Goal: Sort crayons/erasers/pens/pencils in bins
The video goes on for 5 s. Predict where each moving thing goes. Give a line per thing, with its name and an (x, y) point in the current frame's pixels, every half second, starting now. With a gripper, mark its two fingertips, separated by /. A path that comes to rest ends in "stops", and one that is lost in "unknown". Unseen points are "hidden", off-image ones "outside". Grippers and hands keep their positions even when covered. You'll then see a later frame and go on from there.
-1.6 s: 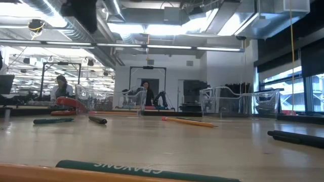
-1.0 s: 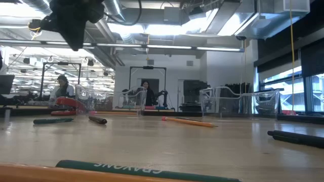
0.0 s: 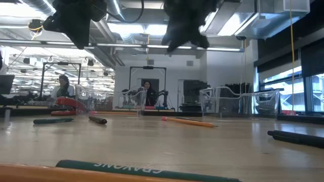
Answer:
green crayon: (54, 121) (54, 121) (54, 121) (54, 121) (54, 121) (54, 121) (56, 121) (58, 121) (66, 110) (89, 75) (102, 59)
robot's left gripper: (82, 49)/(86, 47) (84, 50)/(87, 48) (76, 56)/(80, 54) (63, 84)/(68, 82) (51, 104)/(55, 103) (46, 116)/(50, 116) (48, 124)/(51, 125) (49, 124)/(50, 125) (56, 112)/(56, 112) (85, 74)/(85, 74) (96, 60)/(96, 60)
robot's right gripper: (162, 47)/(168, 53) (160, 94)/(165, 96) (161, 98)/(166, 100) (161, 97)/(165, 99) (160, 96)/(164, 99) (161, 96)/(165, 99) (161, 96)/(165, 99) (160, 94)/(164, 98) (158, 71)/(160, 76) (147, 46)/(147, 51) (142, 37)/(141, 42)

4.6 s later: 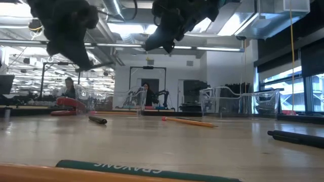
green crayon: (95, 66) (103, 57) (116, 46) (123, 39) (128, 37) (129, 37) (129, 37) (129, 38) (143, 39) (157, 40) (168, 40)
robot's left gripper: (89, 69)/(89, 69) (98, 59)/(98, 59) (111, 48)/(111, 48) (121, 38)/(121, 38) (124, 41)/(124, 41) (125, 41)/(125, 41) (125, 41)/(125, 41) (126, 43)/(127, 41) (125, 44)/(127, 40) (110, 57)/(112, 54) (105, 56)/(107, 53)
robot's right gripper: (145, 44)/(145, 49) (141, 34)/(139, 39) (139, 32)/(137, 37) (139, 32)/(137, 37) (137, 28)/(136, 33) (137, 31)/(135, 35) (137, 32)/(136, 33) (137, 32)/(136, 33) (137, 32)/(137, 34) (147, 45)/(147, 47) (184, 29)/(184, 31)

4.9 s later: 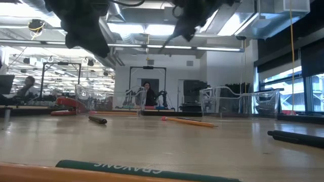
robot's left gripper: (106, 57)/(108, 53) (106, 52)/(107, 49) (115, 42)/(114, 38) (115, 41)/(114, 38) (114, 36)/(111, 32) (114, 36)/(111, 32) (114, 36)/(111, 32) (113, 36)/(111, 32) (109, 38)/(106, 33) (80, 50)/(77, 44) (76, 51)/(77, 45)
robot's right gripper: (174, 33)/(173, 34) (240, 9)/(239, 11) outside outside outside outside outside outside outside (241, 5)/(242, 8) (200, 14)/(202, 21)

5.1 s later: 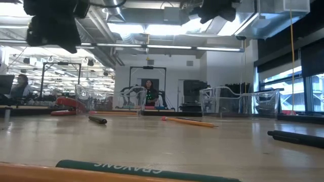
yellow pencil with pink eraser: (189, 122) (189, 122) (189, 122) (189, 122) (189, 122) (189, 122) (191, 122) (191, 121) (185, 119) (181, 117) (190, 120)
dark crayon: (189, 120) (189, 120) (189, 120) (189, 120) (189, 120) (189, 120) (190, 120) (196, 119) stops
robot's left gripper: (75, 53)/(78, 47) (18, 51)/(22, 43) outside (11, 47)/(9, 38) (28, 49)/(28, 42) (29, 48)/(29, 40) (29, 48)/(29, 40) (30, 47)/(29, 39) (32, 47)/(31, 39) (37, 48)/(36, 40) (40, 48)/(40, 40)
robot's right gripper: (199, 16)/(201, 22) (189, 27)/(190, 31) (166, 60)/(168, 63) (178, 96)/(181, 97) (168, 99)/(172, 101) (172, 115)/(176, 115) (176, 121)/(180, 121) (178, 122)/(178, 122) (175, 122)/(175, 122) (163, 111)/(164, 111) (163, 106)/(163, 106)

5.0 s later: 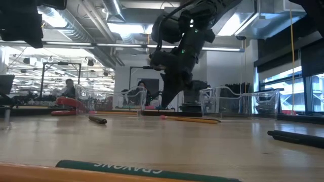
robot's left gripper: (40, 48)/(40, 40) (83, 52)/(83, 48) (121, 57)/(120, 55) (147, 73)/(145, 73) (150, 92)/(149, 92) (122, 68)/(120, 67) (132, 49)/(130, 48) (154, 80)/(154, 81) (158, 89)/(158, 89) (144, 99)/(144, 99) (149, 84)/(148, 85)
robot's right gripper: (163, 106)/(163, 106) (169, 79)/(169, 79) (183, 37)/(184, 38) (195, 8)/(195, 8) (196, 6)/(197, 7) (197, 7)/(197, 8) (202, 18)/(203, 19) (203, 20)/(203, 20) (203, 22)/(203, 22) stops

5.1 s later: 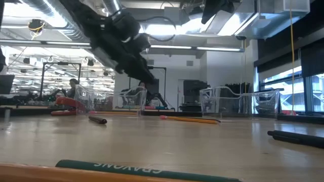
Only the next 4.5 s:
yellow pencil with pink eraser: (190, 120) (190, 120) (190, 120) (190, 119) (190, 119) (190, 119) (189, 119) (189, 119) (186, 119) (182, 119)
robot's left gripper: (155, 83)/(154, 84) (163, 93)/(162, 93) (162, 105)/(161, 106) (163, 109)/(161, 111) (164, 114)/(162, 116) (164, 118)/(162, 119) (157, 121)/(155, 122) (154, 123)/(154, 123) (154, 123)/(154, 123) (141, 110)/(141, 110)

